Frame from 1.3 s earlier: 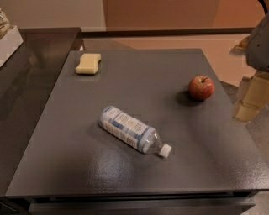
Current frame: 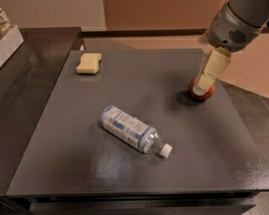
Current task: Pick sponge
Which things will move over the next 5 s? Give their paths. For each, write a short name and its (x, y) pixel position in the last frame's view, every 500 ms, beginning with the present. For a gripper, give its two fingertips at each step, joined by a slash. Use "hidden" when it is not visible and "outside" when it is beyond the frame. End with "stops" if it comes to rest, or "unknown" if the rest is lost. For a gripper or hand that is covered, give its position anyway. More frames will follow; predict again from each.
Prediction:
robot gripper: (199, 91)/(201, 41) (174, 83)/(182, 39) (149, 76)/(163, 37) (129, 72)/(144, 39) (111, 68)/(127, 40) (100, 70)/(114, 44) (93, 73)/(105, 48) (89, 76)/(100, 53) (86, 79)/(97, 55) (84, 79)/(94, 57) (79, 74)/(88, 58)

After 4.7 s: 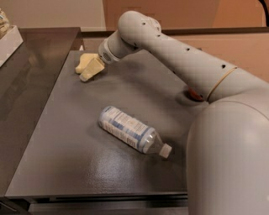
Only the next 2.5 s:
yellow sponge: (88, 64) (89, 64) (91, 63) (95, 53) (98, 40) (102, 33)
robot gripper: (83, 79)/(92, 58) (81, 73)/(89, 58) (86, 70)/(91, 58) (92, 60)/(96, 49) (94, 47)/(98, 36) (99, 40)/(103, 28)

